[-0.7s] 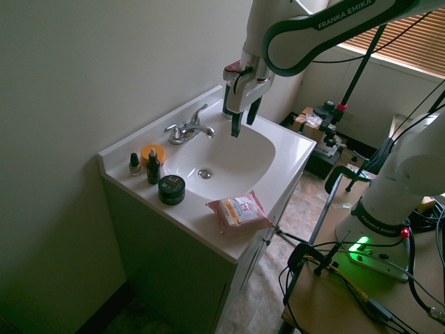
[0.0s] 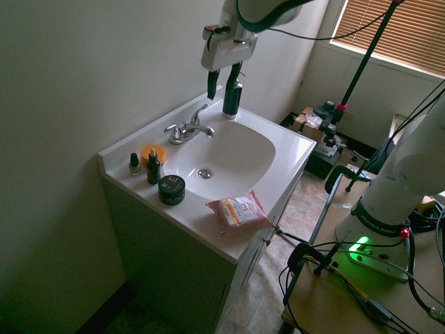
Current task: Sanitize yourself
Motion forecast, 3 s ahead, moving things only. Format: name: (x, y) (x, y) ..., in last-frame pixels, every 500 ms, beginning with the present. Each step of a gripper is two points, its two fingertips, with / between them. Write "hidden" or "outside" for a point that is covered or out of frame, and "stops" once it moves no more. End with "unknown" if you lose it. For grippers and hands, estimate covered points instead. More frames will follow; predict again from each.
robot gripper: (210, 99)/(229, 88) (215, 83)/(229, 77) (220, 67)/(230, 65) (229, 66)/(233, 66) (236, 68)/(238, 68) (236, 71)/(238, 71) (236, 68)/(238, 68)

